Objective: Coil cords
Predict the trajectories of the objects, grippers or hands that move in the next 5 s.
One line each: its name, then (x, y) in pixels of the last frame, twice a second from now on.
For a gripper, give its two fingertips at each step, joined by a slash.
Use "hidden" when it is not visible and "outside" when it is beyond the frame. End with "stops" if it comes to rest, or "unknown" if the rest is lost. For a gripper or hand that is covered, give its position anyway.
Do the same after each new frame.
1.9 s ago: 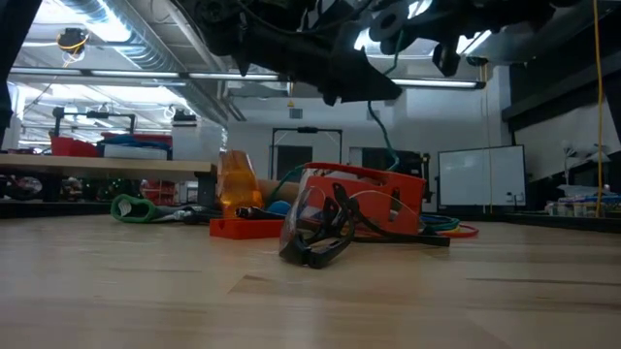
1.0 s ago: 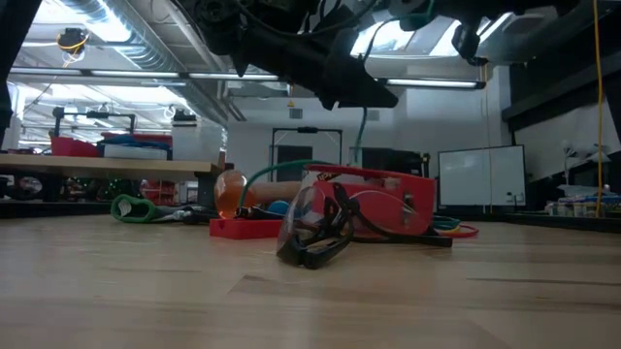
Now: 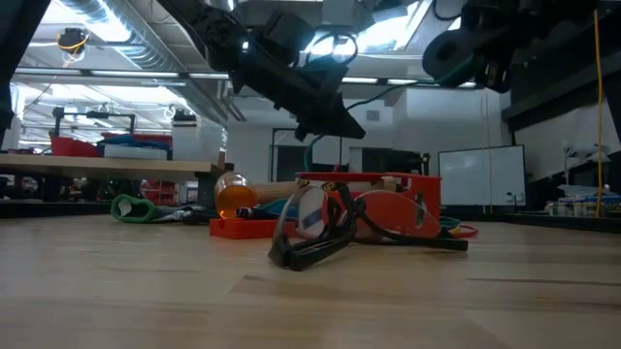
black spool: (449, 58) (432, 66) (416, 74) (404, 116) (400, 146) (382, 148) (374, 145) (371, 134) (369, 122) (372, 102) (379, 82)
green cord: (335, 121) (332, 123) (329, 124) (336, 116) (336, 112) (333, 109) (334, 101) (331, 100) (328, 100) stops
robot's left gripper: (363, 137)/(363, 137) (358, 138)/(358, 138) (344, 149)/(344, 149) (358, 119)/(358, 119) (365, 108)/(365, 108) (369, 97)/(369, 97) (381, 82)/(381, 82) (392, 63)/(392, 63) (394, 74)/(394, 74) (387, 92)/(387, 92) (386, 95)/(386, 95)
robot's right gripper: (460, 56)/(460, 58) (434, 72)/(434, 73) (425, 64)/(425, 66) (412, 113)/(412, 114) (408, 143)/(408, 143) (394, 143)/(394, 143) (385, 137)/(386, 137) (375, 123)/(376, 124) (375, 119)/(376, 119) (383, 103)/(384, 103) (386, 73)/(386, 74)

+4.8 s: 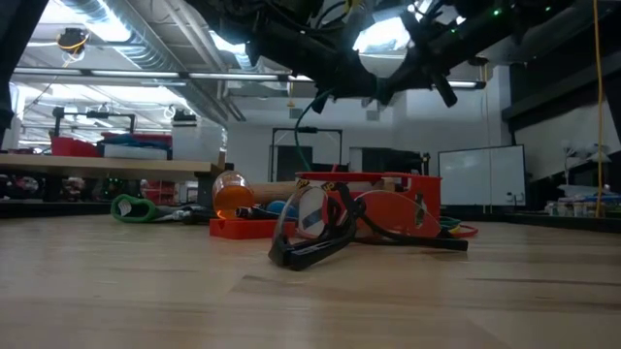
black spool: (374, 89) (387, 72) (400, 43) (415, 13) (427, 3) (430, 2) (434, 1) hidden hidden hidden hidden
green cord: (321, 105) (331, 101) (350, 87) (368, 73) (387, 76) (420, 89) (442, 100) (447, 100) (441, 97) (437, 98) (430, 99)
robot's left gripper: (386, 94)/(386, 94) (391, 91)/(392, 89) (392, 93)/(394, 90) (376, 120)/(379, 117) (400, 96)/(403, 92) (429, 105)/(434, 99) (425, 97)/(435, 92) (435, 77)/(445, 70) (437, 69)/(445, 63) (438, 73)/(443, 69) (430, 99)/(431, 99)
robot's right gripper: (384, 89)/(384, 89) (398, 67)/(398, 68) (411, 45)/(411, 46) (429, 8)/(429, 9) outside outside outside outside outside outside outside

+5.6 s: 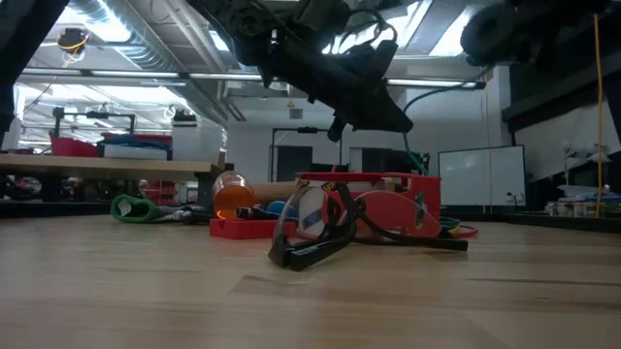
black spool: (487, 35) (472, 99) (437, 135) (397, 119) (393, 88) (402, 56) (405, 41) (413, 28) (436, 22) (455, 41) (445, 83)
green cord: (421, 101) (417, 117) (419, 130) (418, 124) (414, 114) (411, 105) (410, 95) (409, 89) (409, 88) (410, 92) (405, 109)
robot's left gripper: (410, 127)/(410, 127) (405, 123)/(405, 123) (409, 112)/(409, 112) (421, 104)/(421, 104) (414, 125)/(414, 125) (416, 113)/(418, 112) (421, 105)/(425, 104) (418, 115)/(420, 114) (417, 118)/(417, 118) (410, 122)/(410, 122) (402, 126)/(402, 126)
robot's right gripper: (499, 33)/(499, 34) (478, 94)/(478, 95) (448, 137)/(449, 138) (401, 124)/(401, 124) (397, 82)/(397, 83) (416, 53)/(416, 54) (411, 43)/(411, 44) (420, 23)/(420, 24) (441, 16)/(441, 17) (475, 39)/(475, 40) (464, 82)/(464, 83)

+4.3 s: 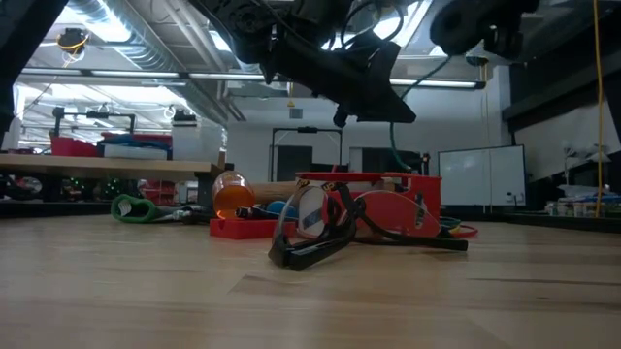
black spool: (458, 27) (448, 69) (439, 111) (425, 137) (404, 130) (383, 131) (381, 133) (386, 134) (389, 135) (380, 124) (369, 82)
green cord: (412, 86) (407, 103) (401, 120) (400, 142) (392, 141) (388, 133) (378, 133) (382, 128) (386, 122) (380, 114) (369, 78)
robot's left gripper: (412, 120)/(412, 120) (405, 124)/(405, 124) (398, 127)/(398, 127) (401, 124)/(401, 124) (402, 121)/(402, 121) (412, 104)/(412, 104) (410, 113)/(411, 112) (406, 119)/(411, 116) (396, 138)/(399, 137) (401, 139)/(401, 139) (396, 143)/(396, 143)
robot's right gripper: (466, 23)/(466, 24) (473, 66)/(473, 68) (445, 106)/(445, 107) (430, 133)/(431, 134) (412, 128)/(412, 128) (390, 129)/(391, 130) (390, 129)/(390, 129) (394, 132)/(394, 132) (398, 135)/(398, 135) (384, 124)/(385, 124) (366, 85)/(366, 85)

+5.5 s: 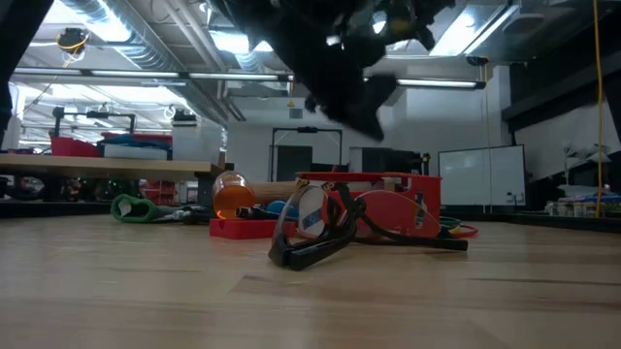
black spool: (365, 47) (377, 58) (388, 67) (390, 70) (393, 73) (393, 73) (393, 73) (389, 72) (363, 59) (371, 59) (378, 60)
green cord: (366, 43) (377, 48) (387, 53) (388, 54) (390, 55) (390, 55) (390, 55) (388, 53) (366, 50) (372, 54) (377, 57)
robot's left gripper: (380, 139)/(380, 139) (372, 49)/(372, 49) (368, 50)/(371, 54) (372, 2)/(377, 10) (358, 9)/(362, 18) (351, 12)/(356, 21) (349, 21)/(351, 24) (355, 16)/(355, 16) (371, 16)/(371, 16) (355, 61)/(355, 61) (345, 73)/(345, 73)
robot's right gripper: (373, 45)/(373, 45) (387, 57)/(387, 57) (398, 67)/(398, 67) (400, 71)/(400, 71) (400, 70)/(400, 70) (400, 70)/(400, 70) (400, 70)/(400, 70) (397, 69)/(397, 69) (372, 58)/(372, 58) (365, 29)/(365, 29) (395, 50)/(395, 50)

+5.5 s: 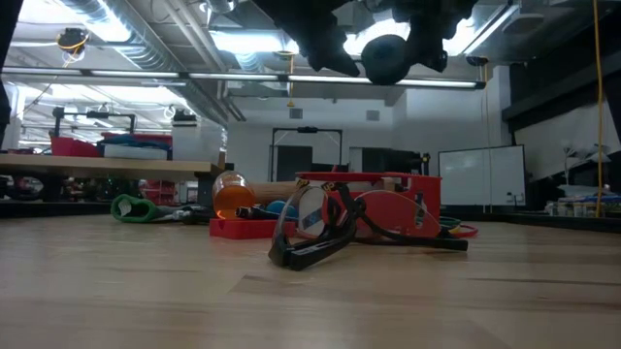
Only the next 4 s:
black spool: (386, 60) (394, 63) (402, 65) (399, 67) (396, 69) (392, 69) (393, 69) (399, 71) (399, 71)
green cord: (383, 60) (390, 63) (397, 65) (394, 67) (390, 69) (385, 70) (384, 71) (389, 73) (390, 74)
robot's left gripper: (358, 71)/(358, 71) (364, 71)/(364, 71) (372, 58)/(372, 58) (373, 56)/(373, 56) (367, 59)/(367, 59) (341, 81)/(341, 81) (340, 79)/(340, 80) (338, 75)/(339, 82) (345, 76)/(345, 80)
robot's right gripper: (398, 68)/(398, 68) (411, 71)/(411, 71) (416, 81)/(416, 82) (405, 81)/(405, 81) (404, 81)/(404, 81) (408, 84)/(408, 84) (406, 82)/(406, 82) (414, 87)/(414, 87) (413, 87)/(413, 87)

